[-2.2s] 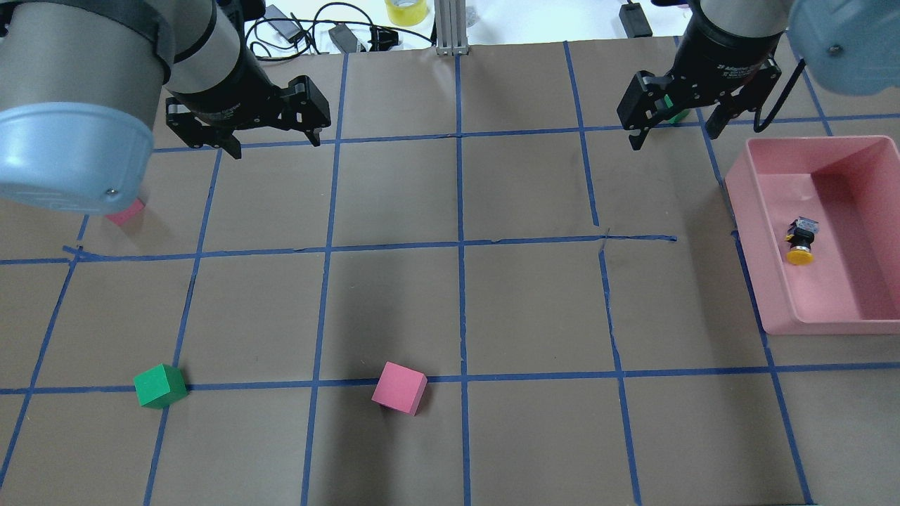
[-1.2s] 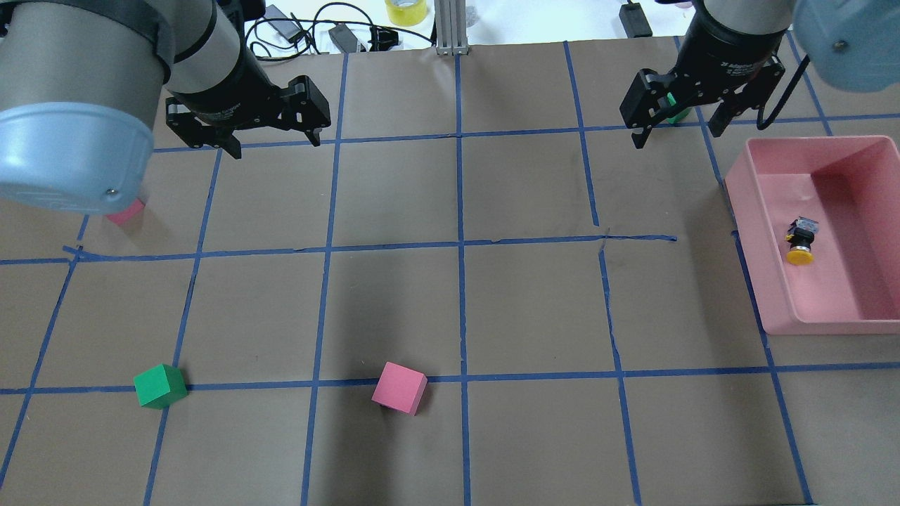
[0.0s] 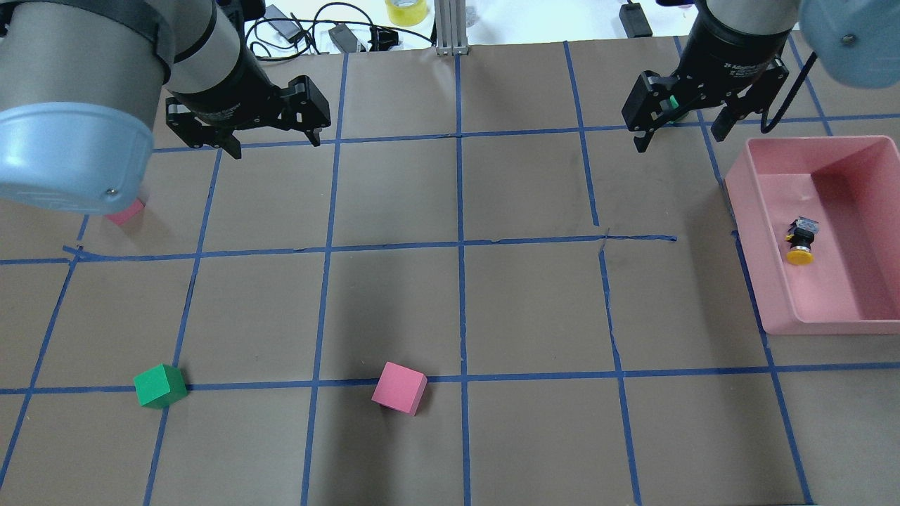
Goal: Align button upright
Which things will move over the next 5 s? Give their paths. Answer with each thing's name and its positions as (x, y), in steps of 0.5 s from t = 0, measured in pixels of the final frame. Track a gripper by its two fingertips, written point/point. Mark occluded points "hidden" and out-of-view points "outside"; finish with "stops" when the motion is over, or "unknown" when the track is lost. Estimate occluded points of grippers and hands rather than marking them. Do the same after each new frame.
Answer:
yellow-capped black push button: (802, 240) (802, 240) (802, 240) (802, 240) (802, 240) (802, 240) (802, 240) (804, 239) (808, 237) (813, 235) (822, 214)
robot's right gripper: (642, 146)/(713, 137) (680, 143)/(753, 134) (752, 139)/(825, 132) (798, 162)/(868, 156) (825, 201)/(888, 196) (805, 212)/(863, 216) (780, 219)/(833, 226) (785, 233)/(839, 238) (790, 247)/(824, 250) (806, 239)/(826, 241) (824, 204)/(845, 205)

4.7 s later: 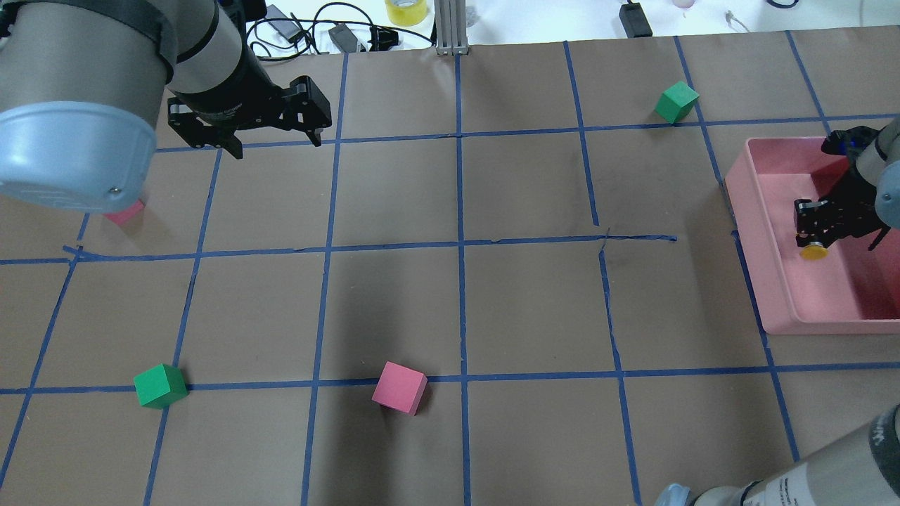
yellow-capped black push button: (814, 235) (795, 196) (722, 148) (617, 137) (521, 164) (470, 188) (447, 205) stops
robot's right gripper: (812, 231)/(833, 233) (829, 183)/(851, 184) (752, 133)/(774, 130) (606, 146)/(625, 140) (500, 175)/(517, 171) (460, 197)/(477, 194) (442, 212)/(458, 210) (436, 209)/(463, 206) (435, 180)/(486, 174) (497, 145)/(555, 131) (559, 140)/(626, 120)

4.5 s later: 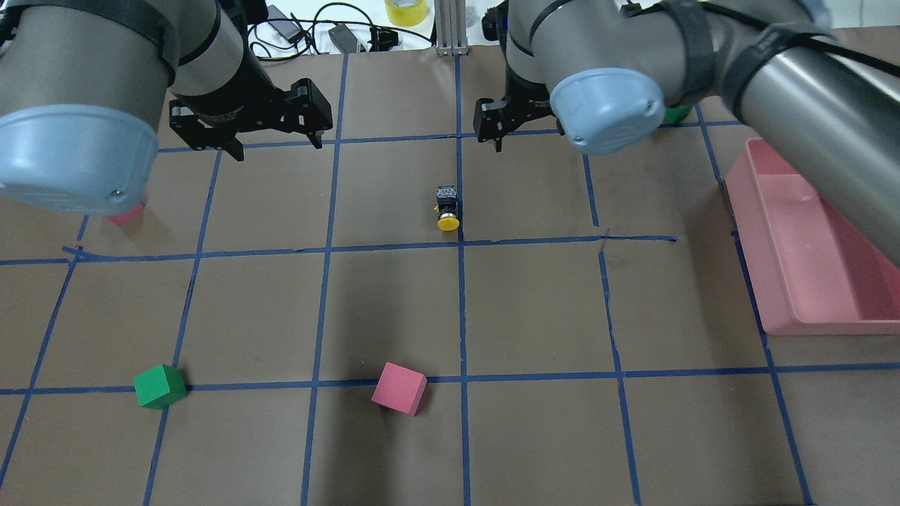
robot's left gripper: (243, 154)/(315, 141) (244, 154)/(315, 142) (244, 154)/(315, 142) (244, 154)/(315, 142) (252, 167)/(322, 156) (255, 160)/(324, 148) (295, 164)/(361, 149) (338, 177)/(398, 167) (369, 200)/(424, 194) (395, 214)/(446, 212) (409, 223)/(456, 221)
robot's right gripper: (504, 144)/(564, 129) (563, 142)/(630, 121) (599, 136)/(673, 115) (636, 142)/(711, 129) (635, 148)/(713, 145) (631, 147)/(708, 148) (633, 142)/(711, 142) (638, 166)/(718, 165) (644, 153)/(727, 152) stops

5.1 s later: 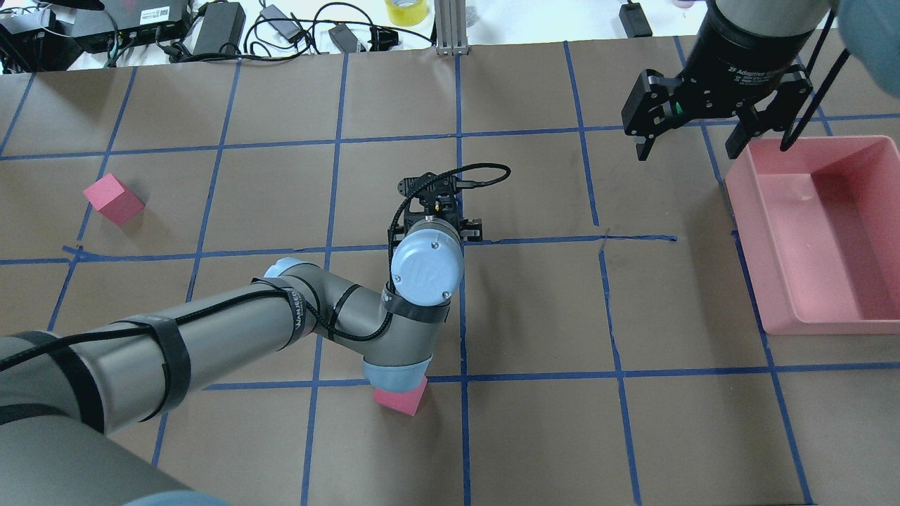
yellow-capped black push button: (447, 208) (447, 208) (447, 208) (447, 208) (447, 208) (447, 208) hidden hidden (449, 203) (465, 215) (470, 224)
robot's left gripper: (412, 225)/(459, 221) (419, 225)/(462, 219) (423, 228)/(463, 222) (428, 223)/(464, 219) (432, 222)/(466, 219) (439, 221)/(460, 219) (441, 210)/(462, 208) (441, 190)/(463, 187) (438, 214)/(460, 206) (461, 225)/(477, 207) (467, 229)/(477, 209)

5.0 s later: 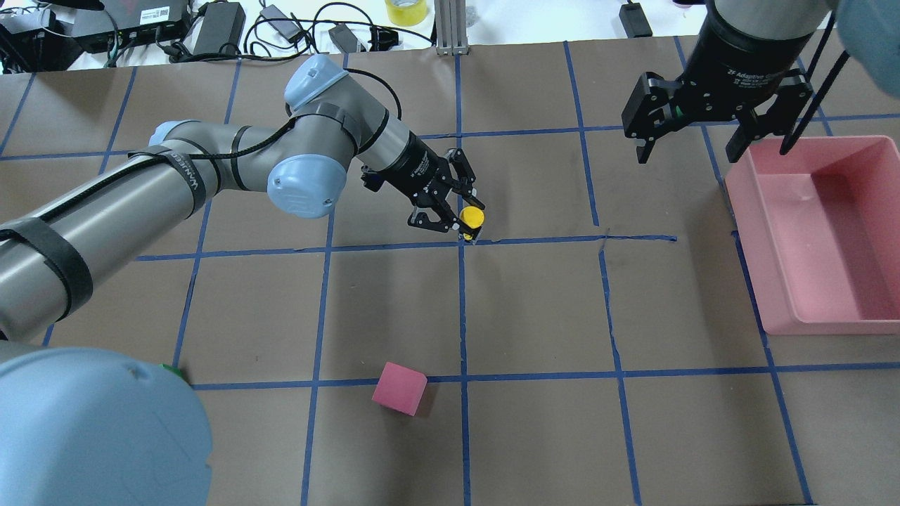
robot's left gripper: (468, 229)/(478, 209) (455, 229)/(463, 209) (459, 235)/(467, 216) (460, 235)/(468, 216) (451, 240)/(464, 211) (428, 229)/(451, 183) (363, 215)/(405, 181) (292, 206)/(352, 194) (252, 169)/(322, 168) (234, 152)/(308, 155) (225, 151)/(301, 155)

